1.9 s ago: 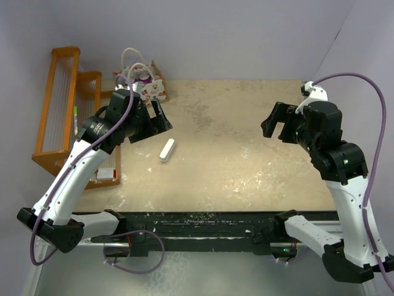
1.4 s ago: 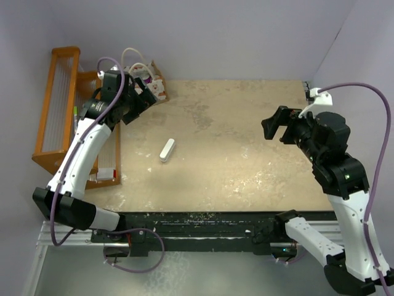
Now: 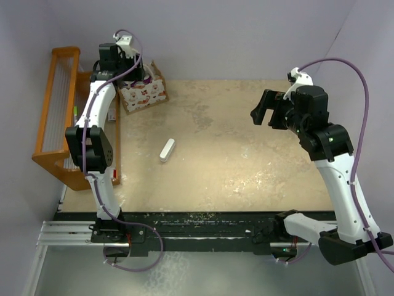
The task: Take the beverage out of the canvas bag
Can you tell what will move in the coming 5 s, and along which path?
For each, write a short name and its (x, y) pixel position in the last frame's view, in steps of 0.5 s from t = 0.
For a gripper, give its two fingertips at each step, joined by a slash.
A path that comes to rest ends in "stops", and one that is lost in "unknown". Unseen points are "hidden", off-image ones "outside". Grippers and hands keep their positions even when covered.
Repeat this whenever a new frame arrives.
patterned canvas bag: (142, 88) (146, 91) (160, 103) (188, 120) (214, 133) (220, 138) (220, 138) (220, 138) (219, 139) (222, 148) (227, 164)
red cola can: hidden hidden hidden hidden hidden (236, 134) (236, 134) (236, 134) (237, 135) (239, 141) (242, 153)
purple soda can: hidden hidden hidden hidden hidden hidden (223, 128) (223, 128) (222, 129) (224, 138) (226, 153)
red cola can: hidden hidden (163, 95) (180, 104) hidden (222, 140) (222, 140) (222, 140) (222, 142) (226, 152) (233, 167)
robot's left gripper: (132, 72)/(146, 74) (153, 78)/(153, 78) (186, 87)/(186, 87) (222, 119)/(222, 119) (234, 143)/(237, 145) (210, 119)/(224, 126) (203, 92)/(220, 97) (209, 107)/(220, 110) (217, 112)/(217, 112) (205, 130)/(205, 130) (200, 140)/(202, 140)
robot's right gripper: (253, 112)/(277, 115) (252, 112)/(276, 114) (253, 116)/(277, 118) (256, 118)/(279, 122) (263, 114)/(287, 123) (254, 117)/(275, 128) (234, 116)/(251, 127) (228, 128)/(241, 138) (238, 139)/(238, 139) (253, 152)/(253, 152) (261, 154)/(261, 154)

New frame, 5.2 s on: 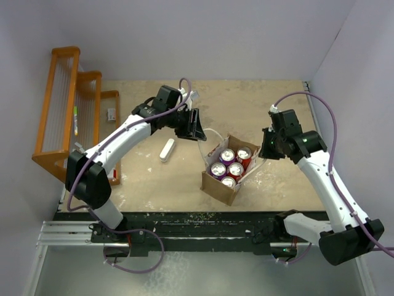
patterned canvas bag: (229, 169) (228, 164) (224, 159) (225, 162) stops
red cola can: (243, 157) (242, 151) (235, 146) (238, 148) (238, 149) (238, 149) (238, 149) (238, 149) stops
purple soda can: (227, 158) (226, 154) (219, 150) (222, 152) stops
red cola can: (235, 173) (236, 167) (231, 161) stops
robot's left gripper: (199, 139)/(206, 139) (202, 134)/(202, 134) (198, 135)/(198, 135) (198, 137)/(198, 137) (200, 141)/(200, 141) (201, 140)/(201, 140) (201, 139)/(202, 139) (202, 140)/(202, 140) (201, 142)/(201, 142) (198, 147)/(198, 147) (196, 150)/(196, 150)
robot's right gripper: (261, 154)/(261, 154) (255, 145)/(256, 145) (255, 144)/(255, 144) (263, 150)/(269, 151) (259, 139)/(279, 141) (245, 113)/(269, 117) (222, 125)/(239, 127) (226, 142)/(241, 144) (231, 143)/(246, 150) (229, 143)/(243, 151) (225, 142)/(240, 150)

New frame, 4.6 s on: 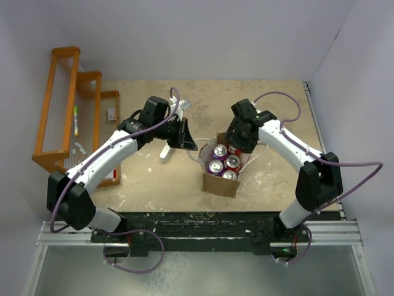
red cola can: (236, 150) (235, 148) (234, 147) (233, 145) (225, 136) (220, 129) (238, 111) (273, 139) (304, 170) (305, 176) (304, 178)
purple soda can: (220, 154) (220, 153) (219, 153) (219, 153) (213, 152) stops
robot's right gripper: (227, 143)/(242, 150) (224, 143)/(240, 150) (223, 143)/(239, 149) (224, 143)/(238, 147) (218, 131)/(232, 134) (216, 124)/(230, 126) (235, 108)/(250, 111) (287, 118)/(302, 129) (302, 162)/(312, 175) (307, 165)/(315, 179) (303, 167)/(311, 181)

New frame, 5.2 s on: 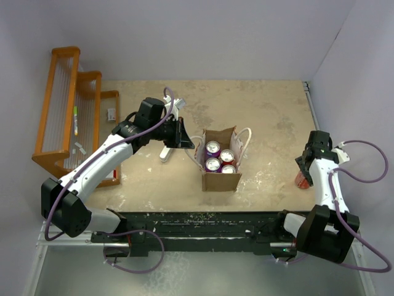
purple soda can: (212, 150) (212, 150) (212, 150) (212, 150) (212, 150) (212, 150) (213, 151) (213, 151) (213, 145) (223, 129) (254, 135)
robot's right gripper: (303, 168)/(311, 182) (312, 144)/(327, 163) (260, 122)/(280, 132) (225, 113)/(244, 113) (203, 142)/(221, 134) (204, 150)/(221, 142) (205, 154)/(222, 145) (206, 157)/(219, 149) (204, 151)/(218, 145) (214, 130)/(230, 126) (274, 113)/(292, 118)

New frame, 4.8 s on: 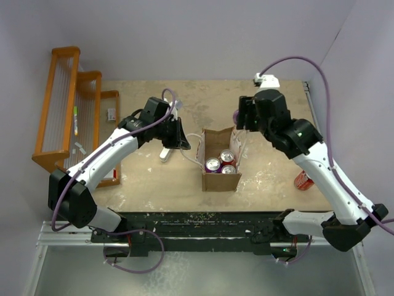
purple soda can: (241, 117) (273, 163) (281, 178) (286, 180) (289, 180) stops
robot's right gripper: (239, 116)/(257, 115) (278, 154)/(292, 162) (278, 173)/(288, 186) (288, 173)/(295, 187) (288, 172)/(296, 187) (289, 165)/(300, 185) (277, 130)/(297, 142) (229, 112)/(249, 112) (205, 138)/(225, 137) (220, 146)/(242, 148) (222, 151)/(241, 156)

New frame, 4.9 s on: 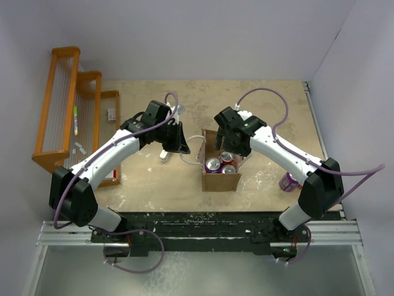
patterned canvas bag: (221, 160) (221, 161) (222, 161) (220, 162) (215, 161) (213, 160) stops
red cola can: (227, 158) (227, 159) (227, 160) (225, 160) (216, 153) (209, 140) (234, 121) (255, 135) (263, 173) (266, 182) (269, 183)
robot's right gripper: (221, 149)/(240, 154) (219, 157)/(238, 162) (217, 159)/(235, 164) (219, 160)/(233, 163) (207, 150)/(222, 151) (200, 133)/(215, 134) (207, 120)/(223, 120) (269, 119)/(285, 129) (256, 171)/(268, 182) (264, 175)/(274, 187) (267, 176)/(277, 188)

